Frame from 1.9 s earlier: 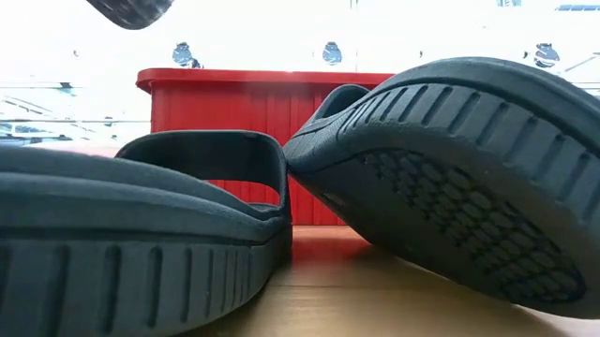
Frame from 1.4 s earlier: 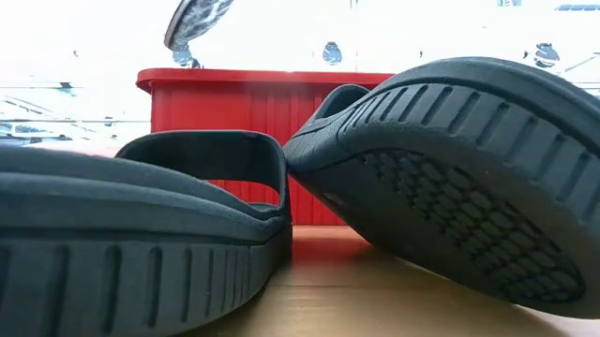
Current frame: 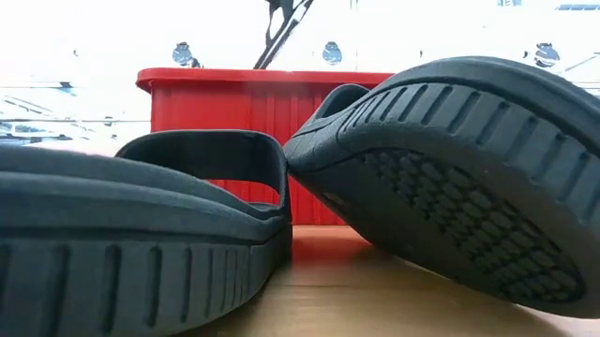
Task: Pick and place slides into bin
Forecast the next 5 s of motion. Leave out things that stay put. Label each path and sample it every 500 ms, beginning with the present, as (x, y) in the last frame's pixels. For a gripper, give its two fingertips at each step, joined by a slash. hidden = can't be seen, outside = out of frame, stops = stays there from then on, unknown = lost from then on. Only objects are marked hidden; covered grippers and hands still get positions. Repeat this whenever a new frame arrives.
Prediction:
black slide with white trim: (286, 22) (286, 26) (287, 31) (299, 34) (307, 45) (327, 83) hidden hidden hidden hidden hidden
robot's left gripper: (281, 5)/(281, 5) outside outside outside outside outside outside stops
robot's right gripper: outside outside outside outside outside (317, 40)/(317, 40) (330, 88)/(330, 88) (335, 119)/(335, 119) (329, 143)/(329, 143) (333, 154)/(333, 154) (333, 155)/(333, 155)

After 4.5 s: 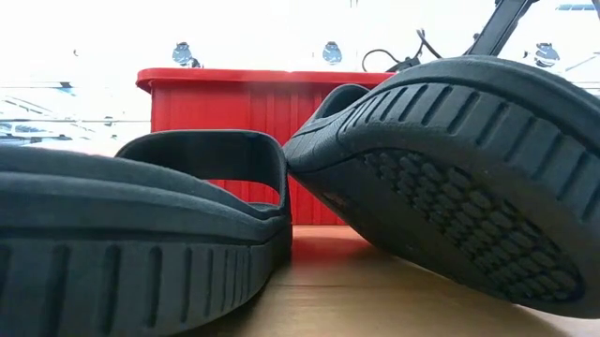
robot's right gripper: (333, 154)/(333, 154) (333, 155)/(333, 155) (332, 155)/(334, 157) (337, 164)/(343, 168) (342, 171)/(347, 173) (336, 162)/(336, 162) (336, 164)/(337, 165) (337, 171)/(341, 173) (357, 196)/(364, 195) (346, 185)/(351, 184) (354, 194)/(360, 192)

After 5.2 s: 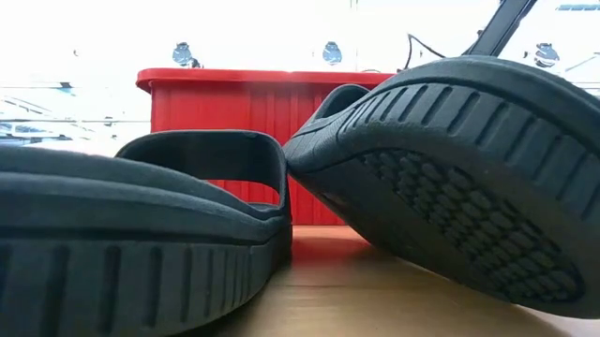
robot's right gripper: (354, 185)/(361, 183) (368, 186)/(374, 182) (371, 188)/(378, 185) (374, 198)/(382, 197) (364, 184)/(374, 185) (354, 170)/(361, 170) (355, 164)/(357, 159) (357, 174)/(358, 166) (354, 184)/(354, 175) (350, 188)/(350, 179) (354, 181)/(354, 180)

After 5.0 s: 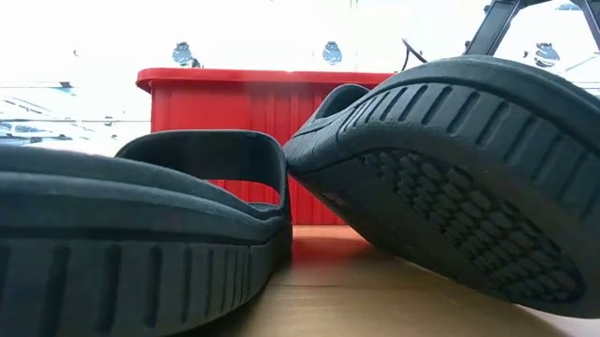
robot's left gripper: outside/(275, 1) outside/(275, 1) outside/(275, 1) outside/(275, 1) outside/(275, 1) outside/(275, 1) outside outside outside outside outside
robot's right gripper: (354, 181)/(354, 180) (356, 172)/(356, 172) (355, 173)/(356, 173) (353, 174)/(357, 171) (351, 182)/(358, 176) (352, 155)/(359, 149) (367, 68)/(373, 65) (417, 19)/(414, 24) outside/(488, 8) outside outside

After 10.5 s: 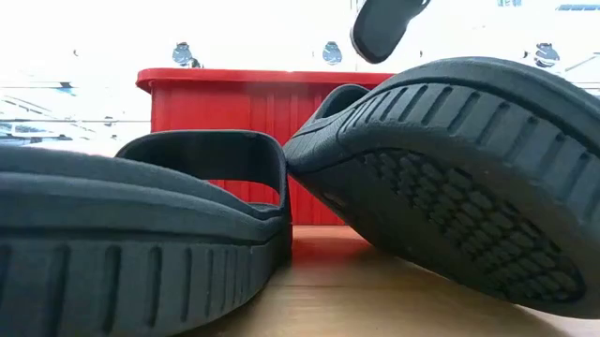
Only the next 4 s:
black slide sandal: (387, 13) (387, 53) (376, 82) hidden hidden hidden hidden hidden hidden
robot's right gripper: outside (401, 11)/(402, 11) (397, 84)/(397, 84) (407, 119)/(407, 119) (405, 140)/(406, 140) (397, 145)/(397, 145) (394, 145)/(395, 145) (399, 149)/(399, 149) (407, 144)/(408, 145)

